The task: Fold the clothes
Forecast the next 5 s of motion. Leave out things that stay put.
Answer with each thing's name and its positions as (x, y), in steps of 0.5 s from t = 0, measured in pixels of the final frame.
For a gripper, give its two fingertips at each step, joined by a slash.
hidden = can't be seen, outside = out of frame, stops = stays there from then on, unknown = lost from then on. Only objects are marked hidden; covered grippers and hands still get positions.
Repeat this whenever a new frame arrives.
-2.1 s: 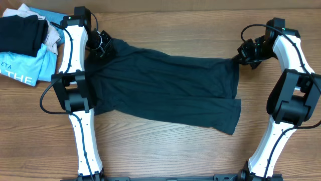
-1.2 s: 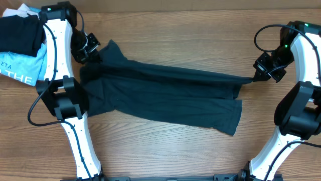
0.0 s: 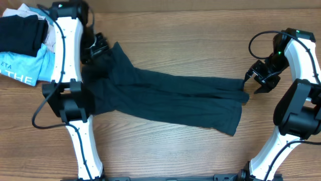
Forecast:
robot's left gripper: (96, 65)/(111, 57) (141, 77)/(151, 74) (134, 89)/(136, 89) (126, 92)/(146, 86) stops
robot's right gripper: (243, 84)/(254, 93) (232, 79)/(243, 87) (222, 70)/(241, 83) (224, 52)/(241, 63) stops

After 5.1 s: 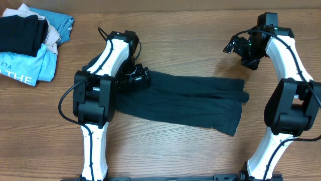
robot's left gripper: (126, 91)/(147, 85) (126, 91)/(147, 84) (129, 90)/(150, 85) (128, 71)/(151, 66) (128, 73)/(151, 68) (128, 73)/(151, 68) (128, 73)/(151, 68) (125, 75)/(149, 71) (152, 72)/(152, 72) (157, 86)/(157, 86) (128, 88)/(128, 88)
robot's right gripper: (224, 52)/(241, 63) (224, 52)/(241, 63) (223, 52)/(240, 64) (247, 70)/(262, 89) (242, 91)/(249, 101) (234, 91)/(243, 102) (241, 101)/(241, 101) (240, 116)/(245, 120) (217, 103)/(221, 105) (213, 103)/(218, 106) (221, 111)/(226, 115)

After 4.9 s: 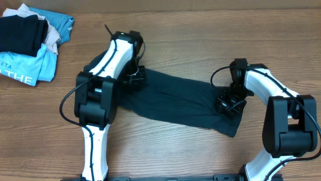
robot's left gripper: (136, 89)/(136, 89) (139, 78)/(139, 78) (132, 78)/(148, 80) (139, 77)/(150, 86) (139, 74)/(146, 81) (133, 78)/(133, 78) (120, 73)/(122, 74) (118, 71)/(137, 84) (127, 73)/(144, 86) (121, 75)/(129, 80) (128, 53)/(154, 57)
robot's right gripper: (218, 111)/(223, 114) (228, 109)/(238, 117) (227, 108)/(237, 116) (225, 107)/(237, 116) (225, 106)/(237, 115) stops

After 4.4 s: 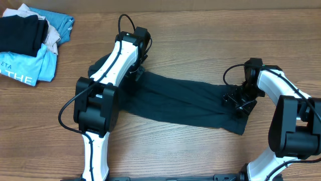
robot's left gripper: (121, 75)/(130, 81) (120, 56)/(143, 61) (113, 63)/(136, 52) (123, 93)/(142, 75) (123, 91)/(134, 71) (134, 86)/(141, 68) (131, 82)/(135, 75) (123, 87)/(125, 84) (104, 92)/(108, 88) (118, 94)/(136, 81) (128, 88)/(128, 88)

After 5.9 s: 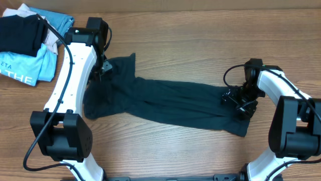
dark teal shirt: (162, 101) (164, 102) (164, 102) (164, 102) (164, 102) (164, 102) (164, 102) (164, 102) (164, 102) (168, 101) (173, 100)
robot's left gripper: (87, 83)/(100, 75) (117, 79)/(141, 71) (117, 79)/(141, 71) (117, 79)/(141, 71) (117, 79)/(141, 71) (117, 79)/(141, 71) (117, 79)/(141, 71) (116, 78)/(140, 71) (116, 73)/(140, 66) (116, 75)/(140, 68) (116, 76)/(140, 69)
robot's right gripper: (223, 105)/(239, 117) (230, 88)/(252, 101) (235, 72)/(256, 84) (235, 66)/(256, 79) (235, 66)/(256, 79) (235, 66)/(256, 79) (235, 66)/(256, 79) (235, 66)/(255, 79) (274, 91)/(295, 111) (240, 108)/(256, 126) (231, 106)/(243, 123)

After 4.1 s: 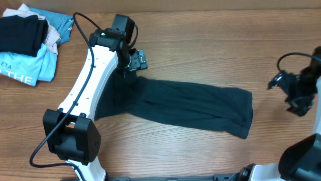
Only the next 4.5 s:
dark teal shirt: (164, 102) (169, 101) (174, 100) (180, 99) (173, 98) (167, 98) stops
robot's left gripper: (116, 73)/(140, 66) (116, 75)/(140, 68) (116, 76)/(140, 69) (115, 77)/(140, 70) (115, 78)/(140, 71) stops
robot's right gripper: (268, 90)/(289, 110) (238, 109)/(253, 127) (232, 108)/(240, 120) (264, 99)/(265, 99) (224, 100)/(229, 102) (219, 76)/(244, 86) (231, 93)/(236, 96) (207, 98)/(208, 99) (222, 94)/(233, 101) (215, 123)/(216, 124)

